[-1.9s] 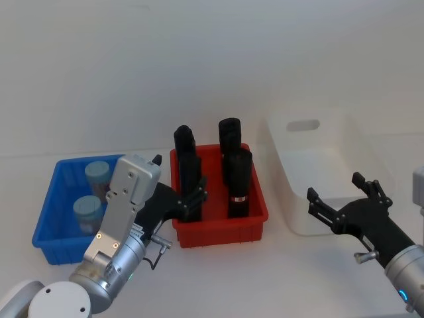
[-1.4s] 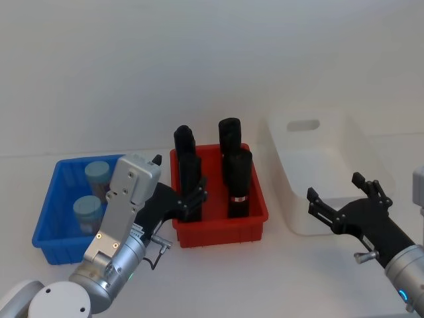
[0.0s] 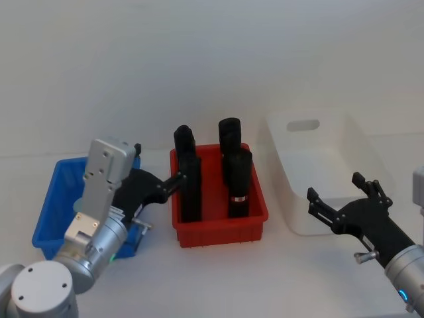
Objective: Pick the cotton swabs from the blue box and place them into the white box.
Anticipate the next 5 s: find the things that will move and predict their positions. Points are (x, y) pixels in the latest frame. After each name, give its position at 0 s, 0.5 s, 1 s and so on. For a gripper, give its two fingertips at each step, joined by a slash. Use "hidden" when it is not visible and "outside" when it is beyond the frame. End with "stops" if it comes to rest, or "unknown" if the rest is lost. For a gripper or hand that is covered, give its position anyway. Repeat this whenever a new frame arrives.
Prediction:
cotton swab jar with light blue lid: (89, 215) (89, 215) (89, 215) (89, 215) (89, 215) (89, 215) (89, 214) (93, 199) (108, 181) (129, 165) (154, 157)
robot's left gripper: (137, 150)/(180, 167) (105, 154)/(146, 166) (78, 170)/(118, 178) (63, 186)/(103, 191) (62, 194)/(101, 198) (67, 198)/(104, 202) (74, 203)/(100, 205) (77, 186)/(102, 190) (89, 154)/(115, 160) (113, 136)/(138, 146) (145, 130)/(167, 144)

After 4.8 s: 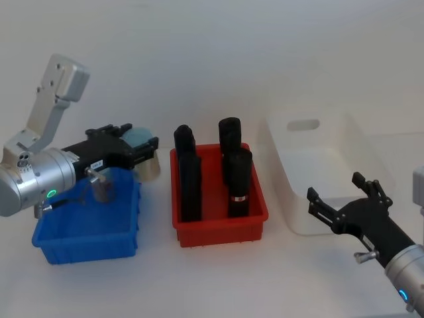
cotton swab jar with light blue lid: (141, 155) (174, 159) (197, 162) (203, 163) (210, 164) (213, 165) (213, 165) (213, 165) (212, 165) (213, 164) (216, 161)
robot's left gripper: (130, 131)/(153, 144) (167, 131)/(187, 147) (197, 134)/(214, 153) (205, 135)/(221, 155) (208, 135)/(224, 155) (209, 136)/(225, 156) (209, 135)/(225, 156) (209, 135)/(225, 156) (209, 135)/(225, 156) (208, 135)/(225, 156) (204, 131)/(228, 161)
robot's right gripper: (310, 192)/(353, 177) (310, 192)/(353, 177) (310, 192)/(353, 177) (295, 196)/(336, 177) (264, 205)/(300, 178) (228, 212)/(259, 179) (213, 206)/(241, 171) (203, 199)/(230, 164) (200, 191)/(225, 161) (203, 182)/(221, 161) (207, 179)/(225, 158)

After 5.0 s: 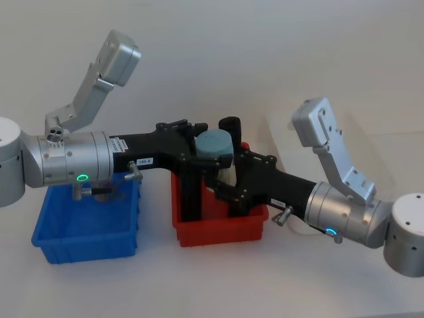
cotton swab jar with light blue lid: (216, 161) (243, 153) (281, 140) (308, 137) (325, 140) (343, 144) (332, 179) (324, 201) (321, 202) stops
robot's right gripper: (207, 179)/(225, 158) (231, 171)/(250, 153) (269, 155)/(291, 141) (306, 142)/(331, 131) (329, 141)/(354, 135) (329, 154)/(353, 149) (326, 161)/(349, 156) (318, 162)/(355, 154) (321, 151)/(359, 143) (331, 135)/(372, 127) (331, 138)/(373, 130)

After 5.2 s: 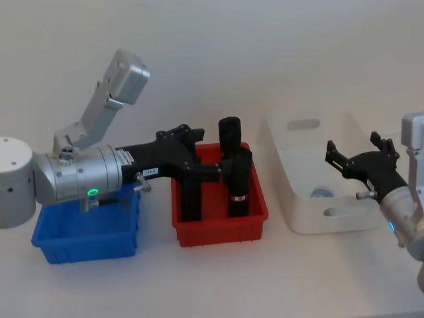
robot's left gripper: (201, 136)/(227, 166) (195, 142)/(225, 171) (186, 147)/(221, 175) (176, 152)/(214, 177) (164, 158)/(206, 180) (159, 161)/(202, 181) stops
robot's right gripper: (330, 145)/(371, 136) (323, 164)/(365, 153) (313, 185)/(356, 171) (310, 192)/(353, 177) (310, 192)/(353, 177) (310, 192)/(353, 177) (310, 192)/(353, 177) (303, 189)/(344, 172) (281, 181)/(317, 162) (255, 174)/(287, 152) (236, 177)/(263, 154)

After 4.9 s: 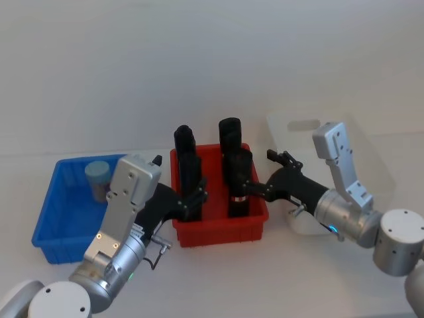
cotton swab jar with light blue lid: hidden hidden hidden hidden hidden (321, 202) (321, 202) (321, 202) (317, 201) (313, 201) (310, 200)
black roll with red label: (239, 184) (239, 184) (237, 183) (240, 172) (252, 146) (284, 122) (323, 122) (335, 135) (341, 152) (347, 169) (351, 180)
robot's right gripper: (239, 176)/(267, 153) (227, 181)/(253, 157) (225, 175)/(241, 161) (228, 163)/(241, 151) (242, 134)/(257, 123) (275, 107)/(294, 99) (320, 106)/(340, 99) (330, 119)/(350, 114) (323, 127)/(356, 119) (320, 128)/(358, 119) (319, 127)/(357, 118)

